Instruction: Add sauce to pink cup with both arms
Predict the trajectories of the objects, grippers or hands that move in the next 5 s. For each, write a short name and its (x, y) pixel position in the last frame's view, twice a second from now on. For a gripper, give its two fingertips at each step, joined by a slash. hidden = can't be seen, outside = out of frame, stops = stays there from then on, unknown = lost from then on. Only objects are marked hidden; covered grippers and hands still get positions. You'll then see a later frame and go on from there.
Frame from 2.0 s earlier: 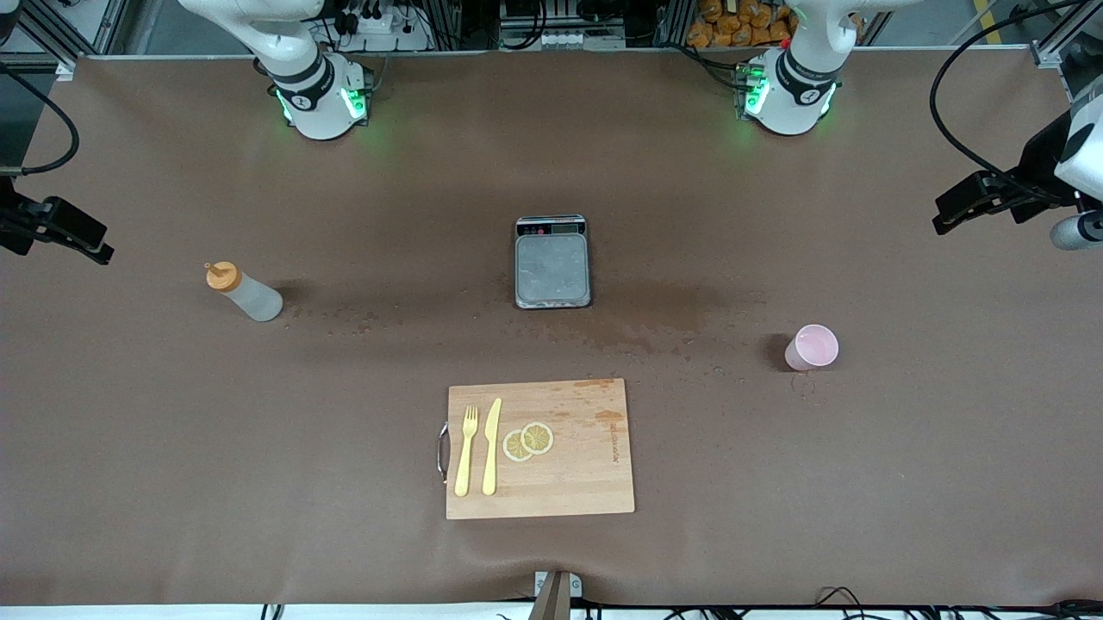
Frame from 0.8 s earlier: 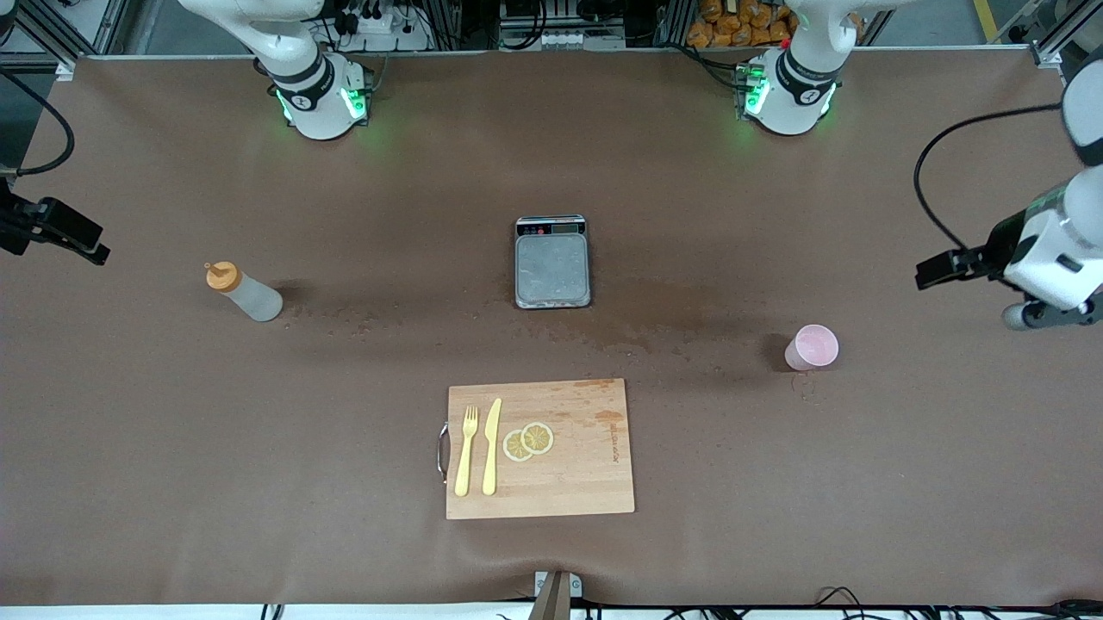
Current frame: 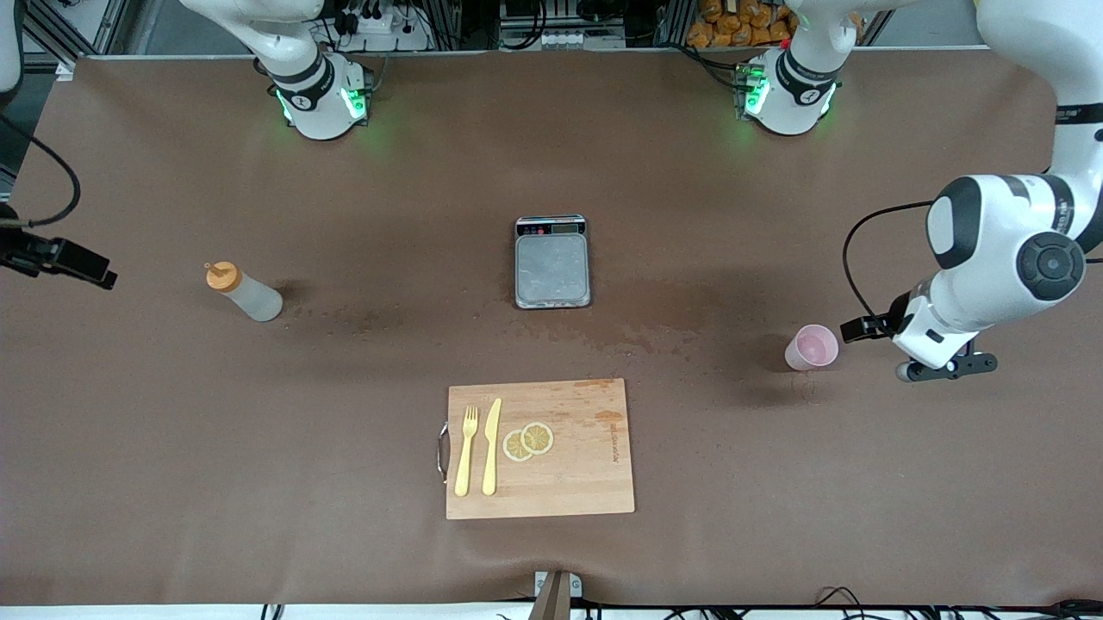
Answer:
pink cup: (812, 348) (812, 348) (812, 348) (812, 348) (812, 343) (787, 332) (707, 308) (621, 263) (567, 243) (549, 253) (548, 258)
robot's left gripper: (847, 338)/(896, 331) (828, 339)/(875, 333) (820, 342)/(857, 336) (821, 340)/(839, 337) (827, 340)/(828, 339) (807, 331)/(809, 331) (720, 305)/(722, 305) (634, 255)/(636, 254) (582, 232)/(583, 232) (566, 240)/(567, 239) (565, 247)/(567, 246)
robot's right gripper: (42, 271)/(110, 283) (13, 282)/(74, 300) (34, 283)/(74, 305) (54, 271)/(82, 303) (99, 270)/(113, 309) (163, 283)/(171, 324) (195, 283)/(206, 324) (225, 281)/(236, 321) (235, 279)/(244, 319) (239, 274)/(250, 314) (249, 278)/(256, 301)

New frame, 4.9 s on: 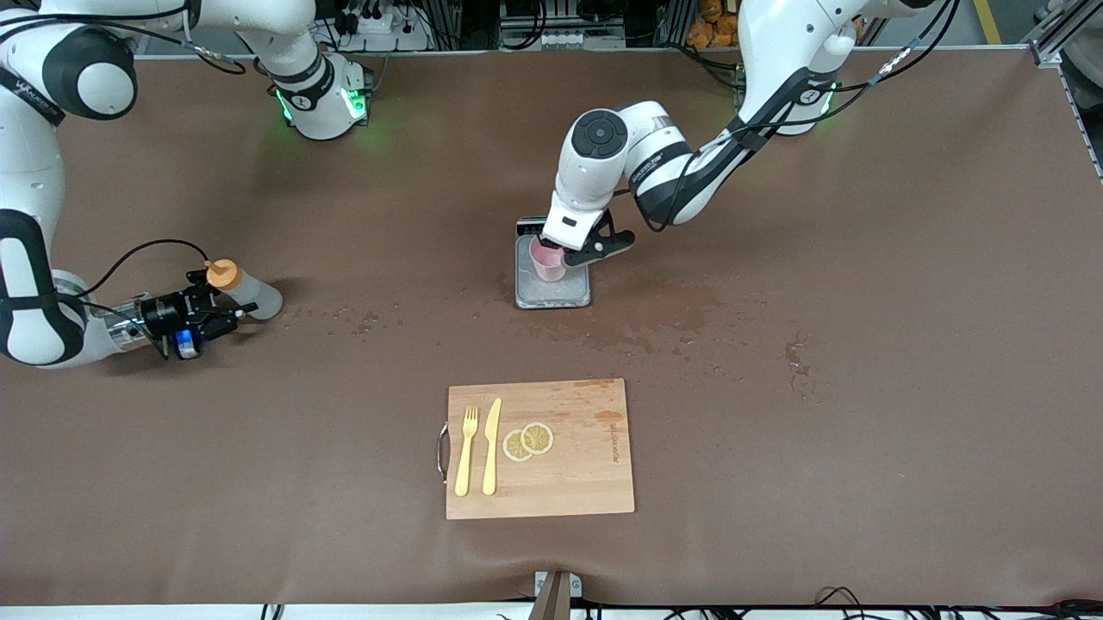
squeeze bottle with orange cap: (246, 291) (246, 290) (236, 290) (222, 292) (210, 293) (215, 284) (261, 278) (338, 268) (395, 254) (428, 247) (458, 242)
robot's left gripper: (565, 246)/(566, 245) (559, 252)/(572, 246) (551, 270)/(591, 253) (599, 296)/(644, 268) (702, 342)/(752, 315) (757, 339)/(812, 315) (837, 295)/(899, 280) (919, 262)/(986, 253) (925, 251)/(992, 243) stops
robot's right gripper: (248, 276)/(255, 304) (251, 281)/(256, 297) (234, 282)/(240, 299) (221, 285)/(226, 302) (212, 283)/(220, 300) (214, 275)/(225, 294) (258, 265)/(269, 285) (330, 253)/(338, 273) (377, 237)/(382, 258) (413, 226)/(414, 247) (442, 221)/(440, 242)

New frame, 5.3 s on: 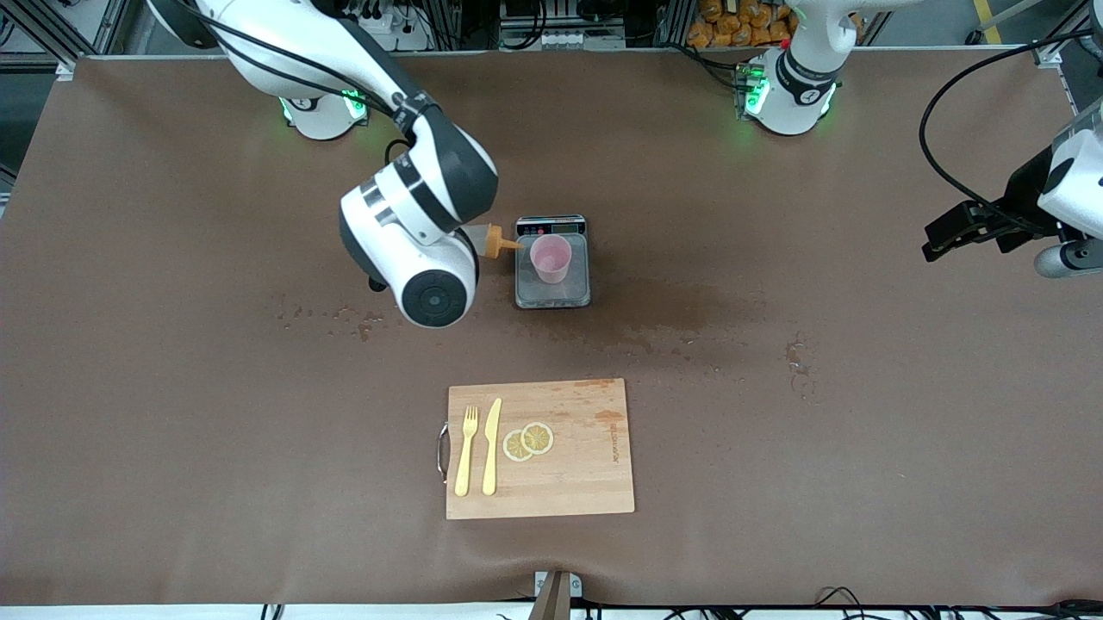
squeeze bottle with orange cap: (471, 239) (485, 235) (493, 233) (500, 232) (508, 231) (490, 231) (462, 236) (430, 244) (397, 251) (347, 251) (280, 250)
robot's right gripper: (446, 220)/(444, 240) (453, 219)/(450, 239) (457, 219)/(454, 238) (459, 219)/(456, 238) (456, 224)/(453, 242) (451, 230)/(447, 249) (447, 232)/(446, 252) (420, 235)/(420, 256) (372, 238)/(377, 260) (325, 238)/(333, 259) (264, 243)/(277, 264)

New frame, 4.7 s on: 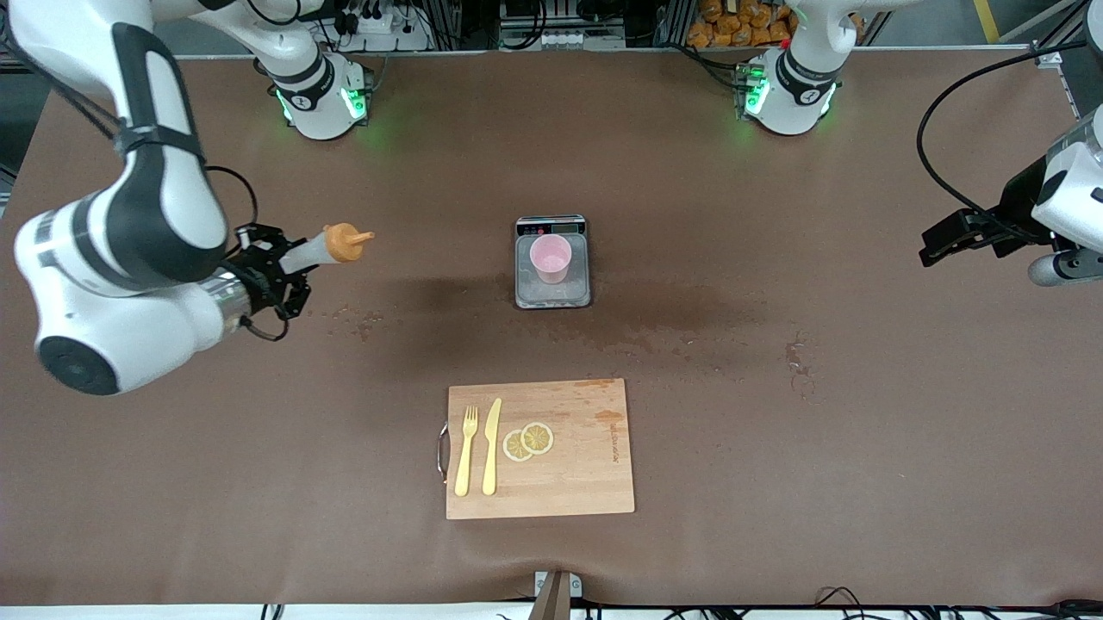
squeeze bottle with orange cap: (324, 251) (251, 250) (195, 252) (210, 261) (225, 270) (240, 279) (246, 279) stops
robot's right gripper: (302, 241)/(312, 261) (243, 245)/(257, 264) (192, 246)/(205, 263) (196, 259)/(204, 275) (230, 266)/(237, 280) (242, 270)/(248, 284) (249, 271)/(255, 285) (248, 270)/(255, 287) (244, 268)/(254, 291) (203, 270)/(219, 304) (149, 274)/(166, 308)

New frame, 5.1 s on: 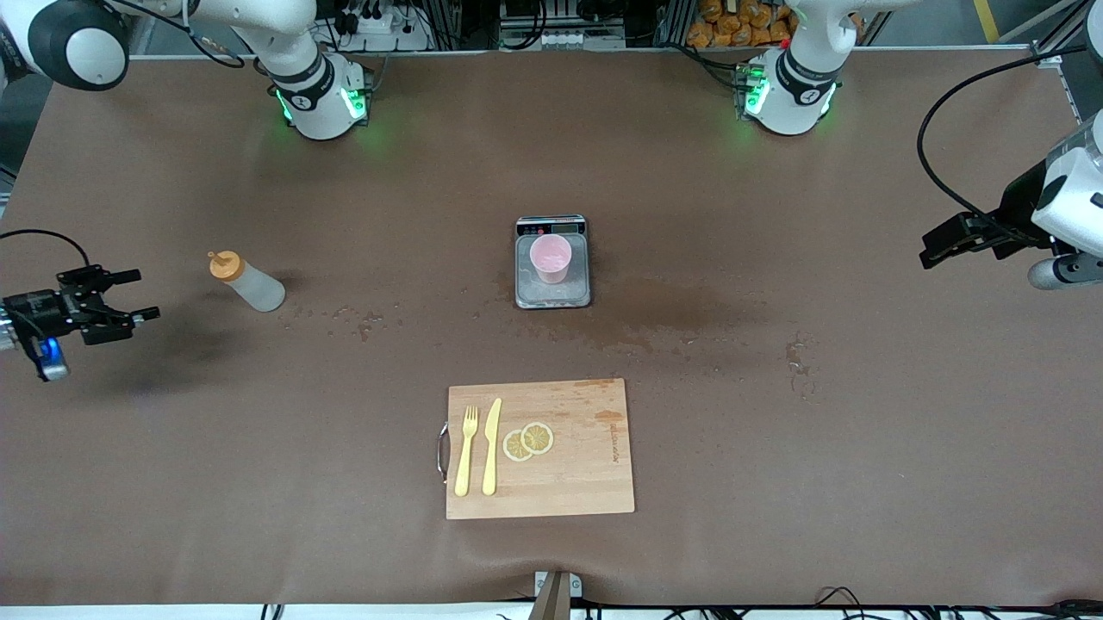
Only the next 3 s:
robot's right gripper: (142, 275)/(159, 309) (105, 270)/(136, 302) (112, 271)/(157, 297) (137, 259)/(194, 276) (119, 256)/(180, 263) (91, 244)/(157, 251) (68, 255)/(138, 263)

